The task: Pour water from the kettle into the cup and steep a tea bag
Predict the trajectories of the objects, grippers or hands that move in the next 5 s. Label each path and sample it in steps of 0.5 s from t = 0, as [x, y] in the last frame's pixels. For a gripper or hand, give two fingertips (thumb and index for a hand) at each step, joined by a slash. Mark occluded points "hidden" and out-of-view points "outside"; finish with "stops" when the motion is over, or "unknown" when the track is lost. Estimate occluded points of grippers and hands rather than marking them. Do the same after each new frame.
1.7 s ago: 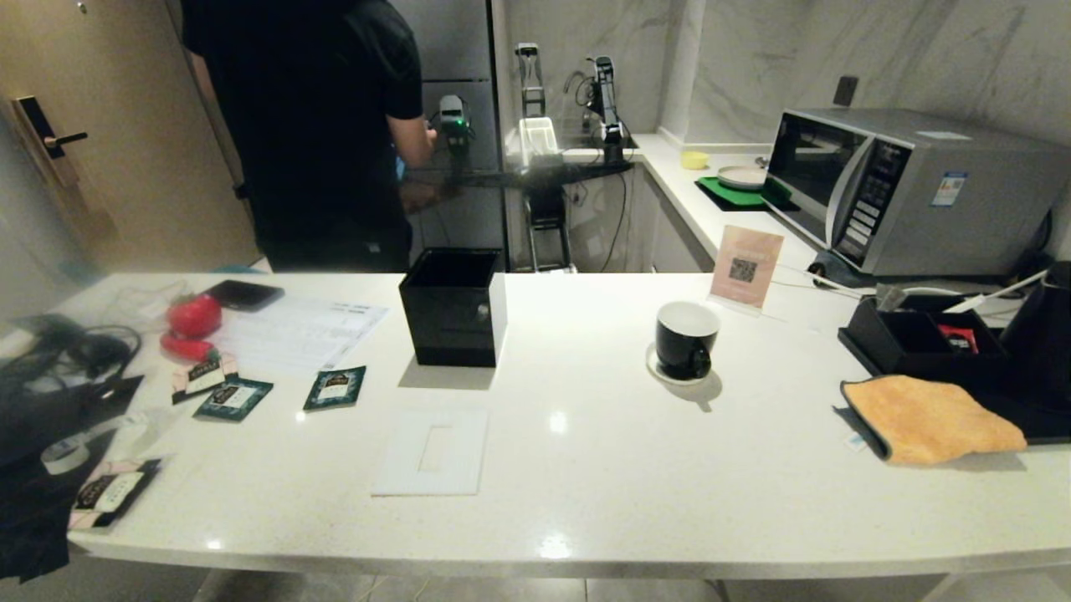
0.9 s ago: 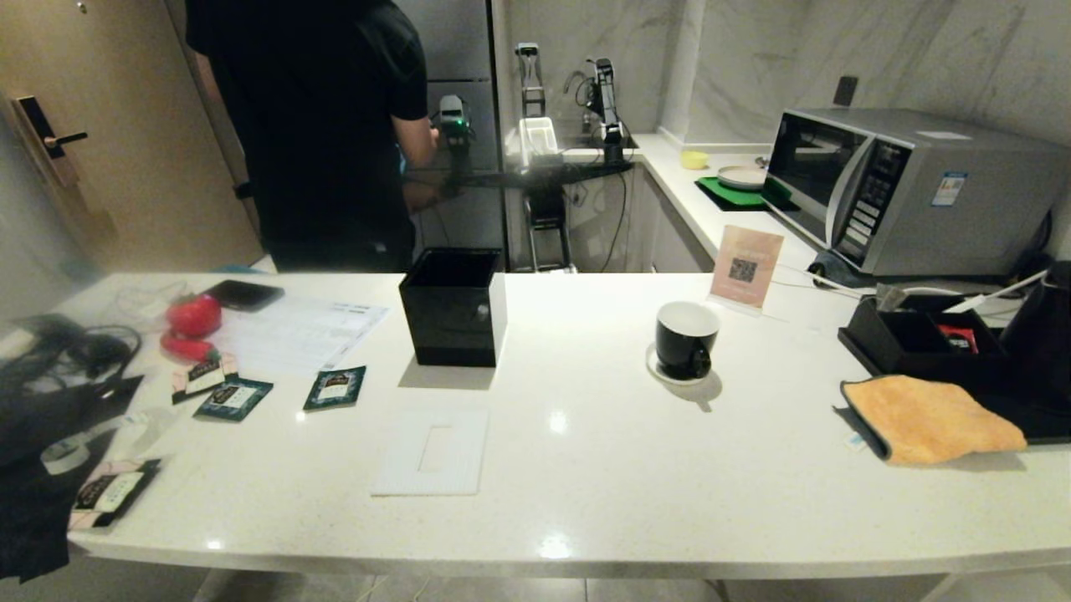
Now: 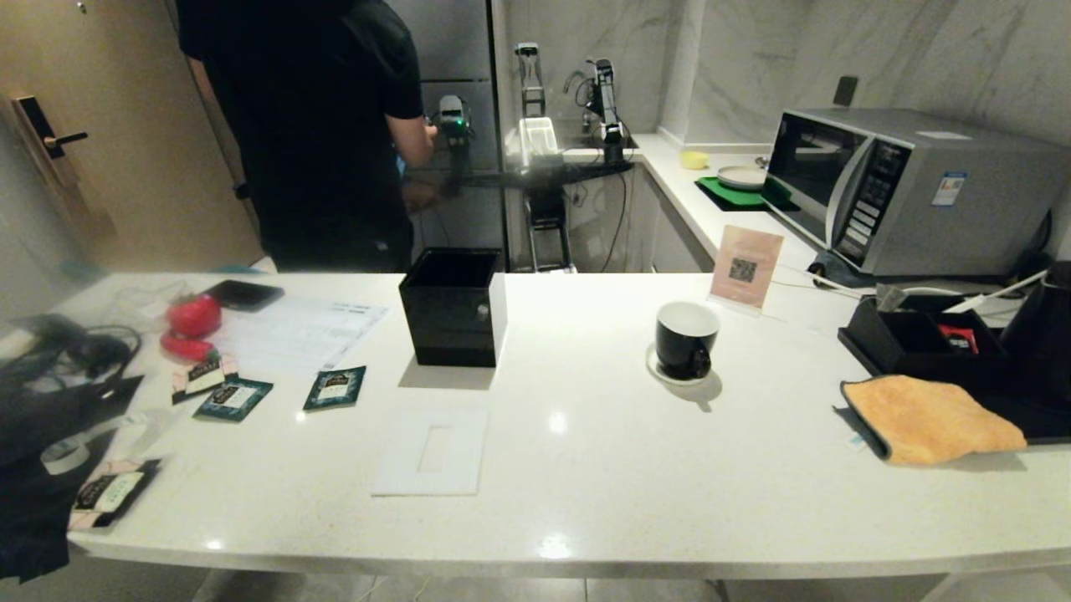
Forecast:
black electric kettle: [1059, 343] [1033, 338] [982, 334] [921, 334] [875, 334] stops
human hand on the right: [430, 129]/[438, 127] [399, 124]/[410, 127] [361, 124]/[372, 119] [336, 127]/[346, 123] [320, 130]/[330, 127] [331, 138]/[339, 138] [341, 147]/[348, 154] [344, 149]/[349, 157] [346, 152]/[351, 160] stops
robot's right gripper: outside outside outside outside outside outside outside outside outside outside [1002, 386]/[1004, 386]

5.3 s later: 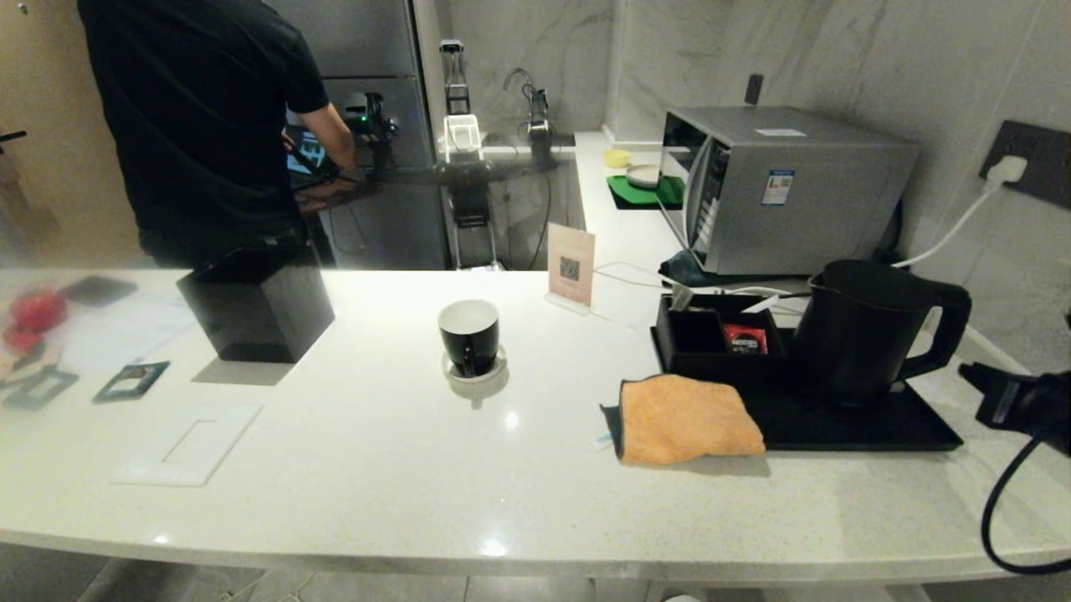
human hand on the right: [350, 157]/[355, 167] [346, 150]/[353, 156] [339, 140]/[347, 143] [312, 118]/[323, 120] [307, 110]/[320, 112] [313, 110]/[327, 114] [318, 114]/[331, 118] [322, 118]/[336, 121] [320, 117]/[333, 120] [317, 115]/[329, 118] [313, 114]/[325, 115]
robot's right gripper: [958, 371]/[969, 372] [909, 360]/[964, 366] [914, 372]/[992, 377] [928, 358]/[1015, 365] [922, 348]/[1010, 356] [916, 334]/[1000, 345] [910, 323]/[991, 336] [908, 315]/[987, 327] [907, 307]/[986, 318] [907, 301]/[986, 312] [909, 296]/[988, 308]

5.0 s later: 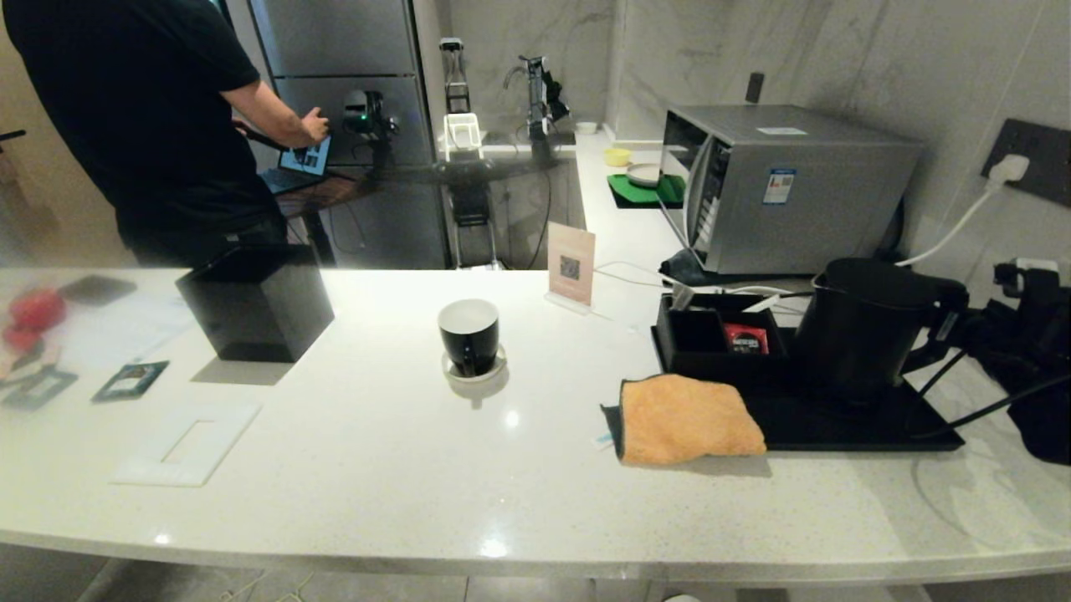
black electric kettle: [872, 331] [876, 330] [882, 329] [889, 328] [892, 326] [903, 325] [923, 322] [937, 318] [934, 321] [856, 311] [842, 316]
human hand on the right: [313, 114]/[325, 115] [324, 126]/[334, 127] [333, 133]/[342, 132] [340, 139]/[348, 136] [345, 147]/[353, 144] [345, 147]/[353, 145] [344, 145]/[353, 141] [341, 137]/[349, 134] [336, 129]/[346, 125] [333, 122]/[344, 122] [326, 124]/[338, 125]
robot's right gripper: [909, 296]/[988, 308] [922, 295]/[978, 302] [942, 295]/[965, 298] [943, 299]/[966, 302] [949, 289]/[972, 293] [962, 284]/[987, 288] [991, 283]/[1017, 288] [1013, 276]/[1040, 281] [1000, 271]/[1027, 275] [915, 252]/[940, 253] [908, 259]/[934, 261]

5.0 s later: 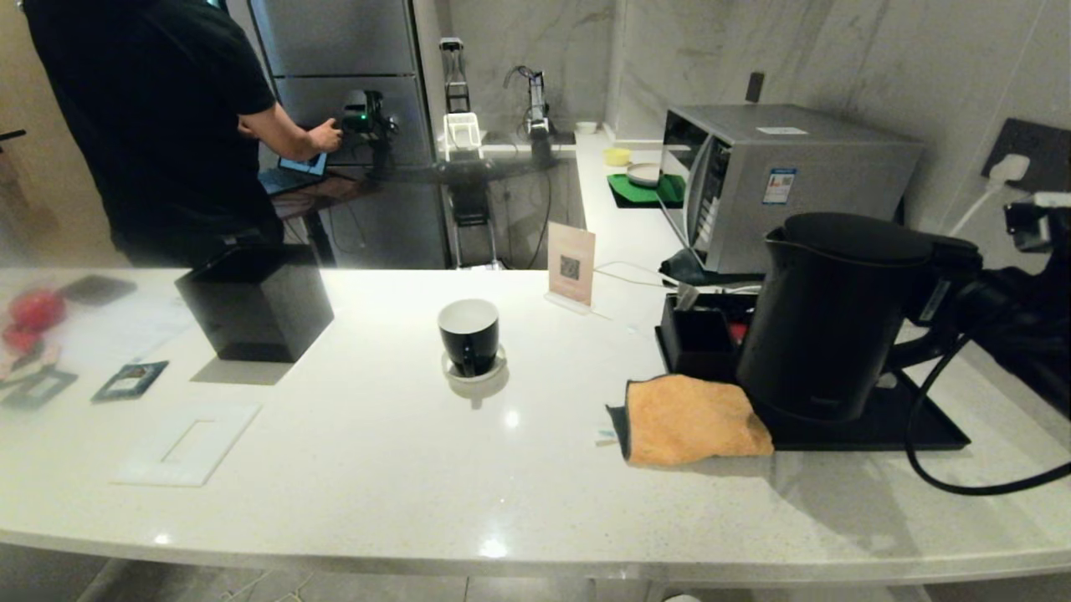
human hand on the right: [326, 124]/[338, 125] [314, 117]/[327, 121] [304, 114]/[318, 118] [303, 116]/[318, 120] [304, 120]/[319, 123] [322, 120]/[336, 124] [344, 115]/[357, 118] [361, 112]/[371, 116] [379, 128]/[385, 135] [387, 149]/[392, 159] [390, 154]/[395, 164]

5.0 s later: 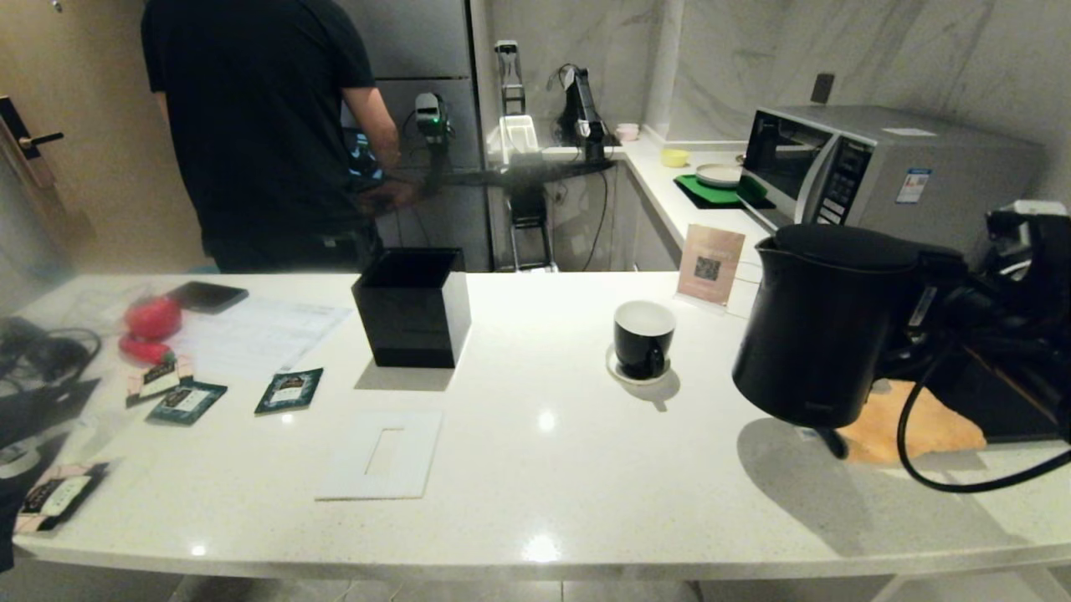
black electric kettle: [832, 324] [815, 322] [792, 313] [783, 310] [775, 309] [768, 309] [762, 309] [757, 307] [754, 303] stops
human hand on the right: [390, 154]/[395, 164] [399, 156]/[404, 166] [405, 161]/[410, 171] [406, 158]/[406, 169] [406, 157]/[405, 169] [406, 157]/[404, 169] [405, 157]/[403, 169] [405, 156]/[404, 168] [406, 155]/[405, 167] [407, 154]/[407, 166] [391, 134]/[396, 141]
robot's right gripper: [899, 268]/[925, 270] [875, 266]/[900, 266] [843, 256]/[866, 253] [828, 254]/[850, 250] [823, 242]/[845, 236] [813, 234]/[834, 226] [801, 234]/[821, 225] [788, 231]/[807, 220] [782, 228]/[801, 216] stops

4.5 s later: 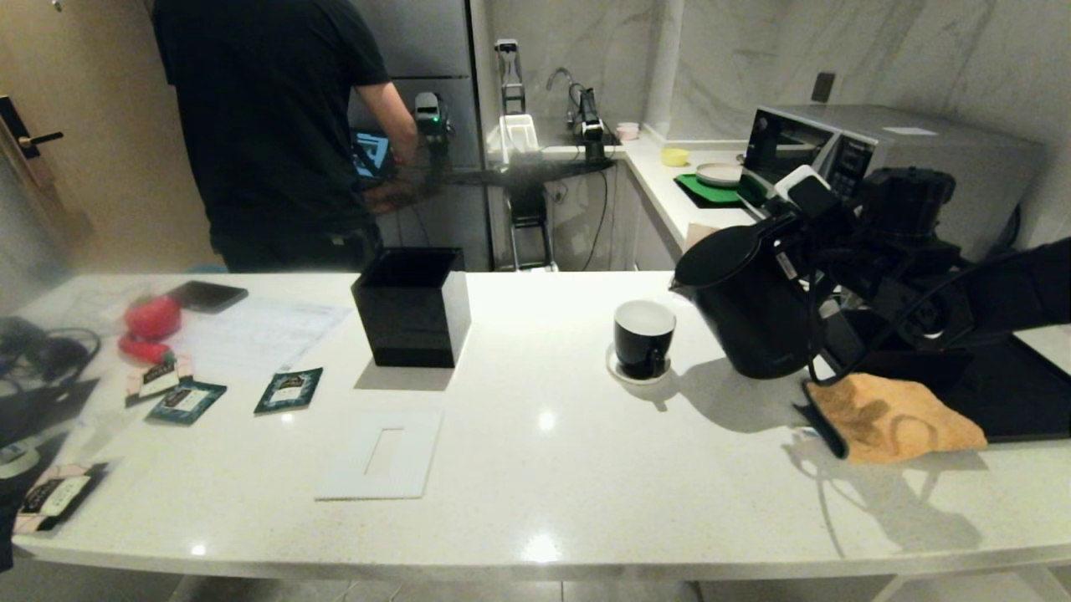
human hand on the right: [407, 154]/[407, 166] [390, 133]/[395, 140] [373, 112]/[383, 114] [354, 110]/[368, 113] [370, 129]/[383, 132] [377, 139]/[388, 141] [376, 138]/[390, 141] [374, 134]/[386, 133] [368, 115]/[378, 117] [361, 98]/[371, 103] [356, 101]/[366, 106]
robot's right gripper: [780, 224]/[799, 212] [777, 225]/[795, 213] [769, 225]/[786, 212] [766, 226]/[782, 213] [762, 216]/[778, 202] [759, 215]/[774, 201] [758, 214]/[772, 199] [759, 213]/[772, 198] [757, 213]/[770, 198] stops

